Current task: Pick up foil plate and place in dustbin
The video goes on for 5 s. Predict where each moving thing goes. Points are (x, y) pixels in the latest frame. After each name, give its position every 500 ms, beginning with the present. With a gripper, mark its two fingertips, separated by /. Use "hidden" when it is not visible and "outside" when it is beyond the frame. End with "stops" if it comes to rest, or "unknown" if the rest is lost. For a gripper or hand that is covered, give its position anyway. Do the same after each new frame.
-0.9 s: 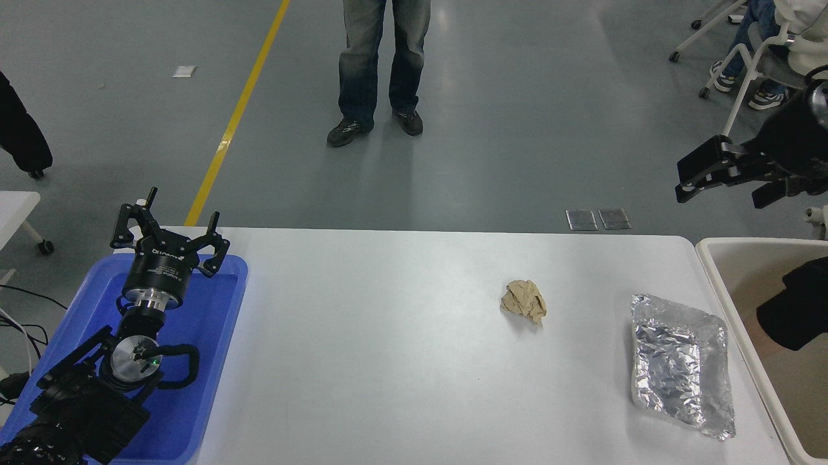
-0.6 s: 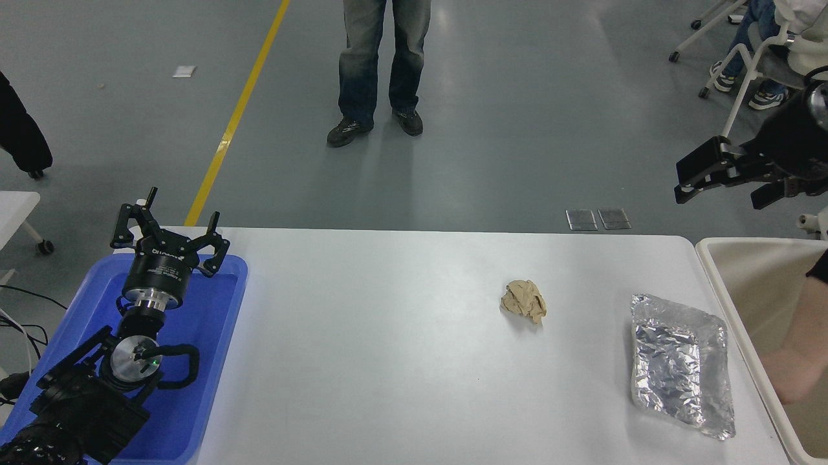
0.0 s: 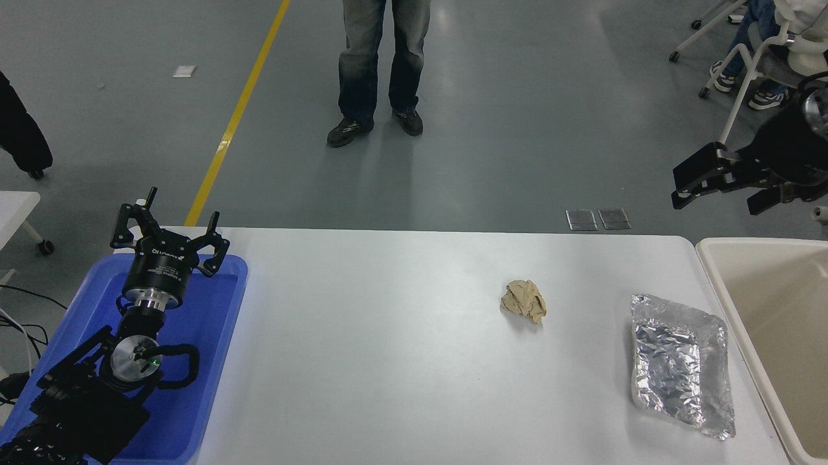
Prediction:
silver foil plate: (681, 364) (681, 364) (681, 364) (681, 364) (681, 364) (681, 364) (681, 364) (681, 364) (683, 365) (692, 368) (702, 347)
robot's right gripper: (682, 204)/(754, 208) (680, 212)/(751, 216) (676, 208)/(746, 214) (711, 203)/(786, 210) (739, 278)/(815, 290) (725, 320)/(791, 338) (723, 358)/(784, 381) (713, 365)/(766, 388) (717, 376)/(746, 389) (730, 384)/(730, 384) (728, 368)/(728, 368)

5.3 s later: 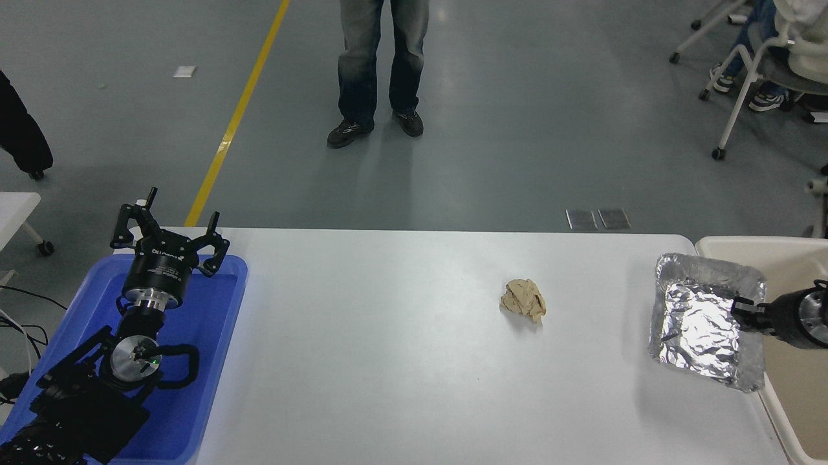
silver foil plate: (708, 320) (767, 231) (795, 196) (822, 184) (827, 228) (827, 272) (822, 316) (814, 342) hidden hidden hidden
robot's right gripper: (752, 325)/(752, 325) (811, 242)/(811, 242) outside outside outside outside outside outside outside (763, 179)/(817, 208) (701, 155)/(762, 171)

